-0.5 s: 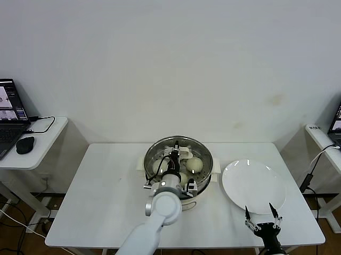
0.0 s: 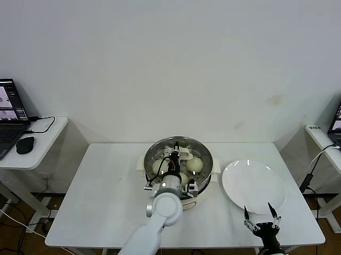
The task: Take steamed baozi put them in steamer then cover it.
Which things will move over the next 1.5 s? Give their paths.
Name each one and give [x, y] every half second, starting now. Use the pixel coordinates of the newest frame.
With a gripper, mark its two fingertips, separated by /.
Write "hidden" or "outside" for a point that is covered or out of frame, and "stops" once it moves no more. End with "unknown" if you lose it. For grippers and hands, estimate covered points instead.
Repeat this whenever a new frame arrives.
robot's left gripper: [180, 132]/[180, 133] [179, 130]/[180, 137] [171, 131]/[176, 147] [125, 147]/[146, 161]

